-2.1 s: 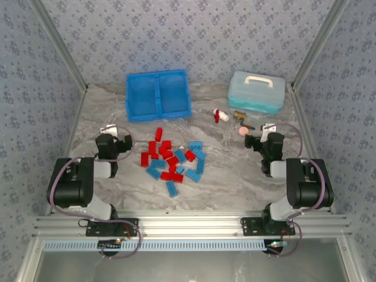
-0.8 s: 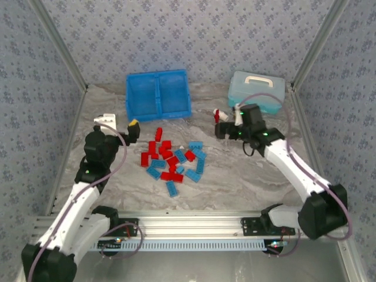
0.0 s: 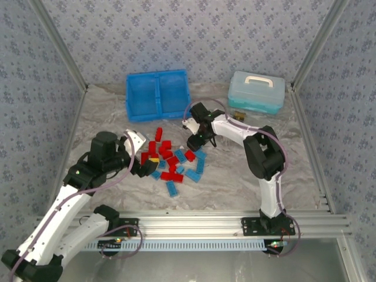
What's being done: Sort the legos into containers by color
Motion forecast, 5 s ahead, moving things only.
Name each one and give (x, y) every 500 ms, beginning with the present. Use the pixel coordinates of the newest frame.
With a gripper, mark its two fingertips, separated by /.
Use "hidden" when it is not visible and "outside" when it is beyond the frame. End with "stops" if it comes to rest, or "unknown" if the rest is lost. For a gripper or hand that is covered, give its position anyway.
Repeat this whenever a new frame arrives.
blue lego brick: (196, 145) (196, 145) (186, 106) hidden hidden (167, 104) stops
robot's left gripper: (141, 144)/(157, 160) (138, 143)/(155, 159) (136, 142)/(154, 157) (135, 144)/(153, 158) (132, 145)/(151, 157) (134, 142)/(152, 144) (149, 133)/(162, 133) (155, 134)/(161, 134) (151, 133)/(165, 134) (153, 129)/(167, 131) (158, 133)/(163, 134)
robot's right gripper: (193, 147)/(201, 140) (194, 146)/(197, 143) (184, 111)/(188, 109) (167, 96)/(171, 95) (167, 103)/(173, 102) (176, 99)/(188, 95) (203, 143)/(222, 135) (209, 148)/(229, 143) stops

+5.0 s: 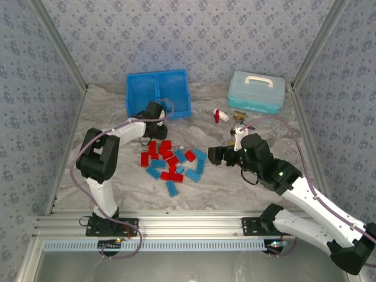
short red lego brick: (190, 156) (190, 156) (190, 156) (190, 156) (190, 156) (190, 156) hidden (162, 114) hidden hidden hidden
robot's left gripper: (158, 133)/(163, 134) (141, 91)/(147, 91) (142, 99)/(148, 98) (135, 95)/(146, 93) (140, 126)/(155, 127) (125, 149)/(147, 149) (126, 151)/(147, 150) (121, 147)/(143, 146) (112, 147)/(135, 147) (113, 153)/(136, 153) (115, 154)/(137, 153)
robot's right gripper: (210, 149)/(230, 145) (210, 148)/(230, 145) (211, 149)/(231, 147) (210, 150)/(230, 147) (193, 156)/(208, 149) (184, 156)/(192, 149) (188, 157)/(193, 153) (181, 131)/(186, 128) (141, 106)/(146, 103) (142, 110)/(147, 107) (132, 102)/(144, 96)

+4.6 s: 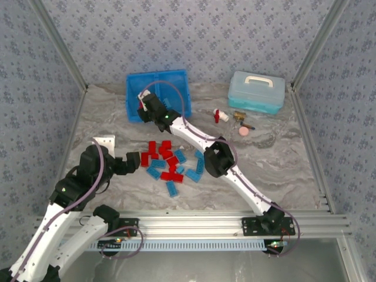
red lego brick: (145, 159) (145, 159) (145, 159) (145, 159) hidden hidden hidden hidden (149, 105) stops
robot's left gripper: (113, 154)/(136, 153) (116, 154)/(138, 153) (128, 154)/(147, 152) (137, 161)/(148, 159) (142, 160)/(148, 159) (135, 105)/(141, 103) (135, 89)/(142, 88) (134, 94)/(145, 92) (128, 123)/(148, 126) (130, 143)/(151, 150) (129, 143)/(150, 150)
robot's right gripper: (141, 110)/(147, 107) (131, 100)/(143, 94) (176, 122)/(196, 111) (196, 142)/(216, 134) (195, 142)/(217, 134) (196, 141)/(217, 134) (201, 142)/(223, 135) (199, 143)/(221, 137) (196, 161)/(215, 152) (197, 156)/(207, 150) (197, 141)/(203, 138)

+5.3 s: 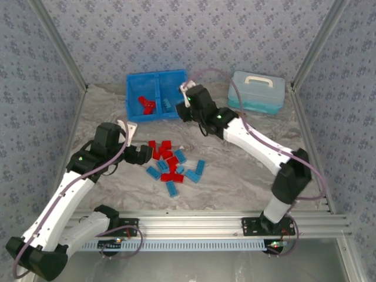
blue lego brick: (200, 167) (200, 167) (200, 167) (200, 167) (200, 167) hidden hidden hidden hidden hidden (177, 99)
robot's right gripper: (181, 106)/(187, 104) (164, 95)/(170, 93) (166, 103)/(177, 99) (180, 110)/(194, 105) (196, 160)/(215, 162) (197, 164)/(206, 166) (197, 148)/(204, 149) (174, 98)/(180, 97) (170, 98)/(175, 97) (166, 98)/(177, 95) (184, 93)/(205, 88)

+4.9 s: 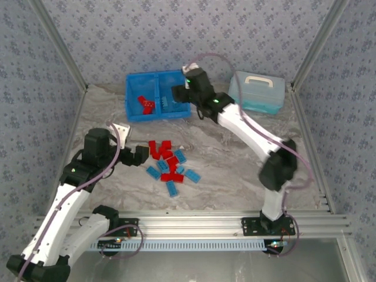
blue lego brick: (153, 173) (153, 173) hidden hidden hidden hidden hidden hidden hidden hidden (175, 106)
robot's left gripper: (127, 142)/(147, 148) (154, 153)/(175, 156) (151, 165)/(165, 164) (144, 172)/(154, 169) (147, 175)/(156, 172) (152, 155)/(158, 153) (169, 101)/(175, 101) (173, 103)/(181, 103) (164, 103)/(176, 102) (145, 140)/(156, 138) (147, 145)/(158, 143)
robot's right gripper: (177, 88)/(194, 84) (209, 136)/(230, 130) (211, 142)/(232, 139) (210, 144)/(230, 141) (210, 144)/(230, 142) (209, 144)/(230, 142) (206, 147)/(226, 145) (204, 152)/(225, 149) (205, 152)/(226, 149) (198, 150)/(219, 147) (197, 148)/(218, 145)

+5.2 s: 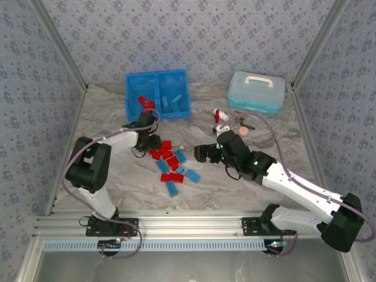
red lego brick: (152, 147) hidden hidden hidden (147, 92) stops
blue lego brick: (180, 156) (180, 156) (180, 156) (180, 156) (180, 156) (180, 156) (180, 156) (183, 155) (186, 150) (184, 141) (181, 132)
robot's left gripper: (147, 147)/(157, 145) (145, 140)/(151, 139) (136, 91)/(142, 90) (137, 90)/(143, 88) (138, 89)/(148, 86) (138, 118)/(155, 116) (127, 152)/(147, 149) (129, 152)/(149, 148) (129, 151)/(149, 147) (128, 150)/(148, 147) (125, 150)/(146, 146)
robot's right gripper: (197, 148)/(218, 145) (198, 148)/(218, 145) (199, 149)/(220, 146) (206, 148)/(227, 145) (205, 149)/(226, 146) (184, 157)/(200, 150) (176, 154)/(185, 150) (182, 153)/(188, 151) (188, 150)/(191, 149) (176, 110)/(180, 109) (177, 119)/(192, 115)

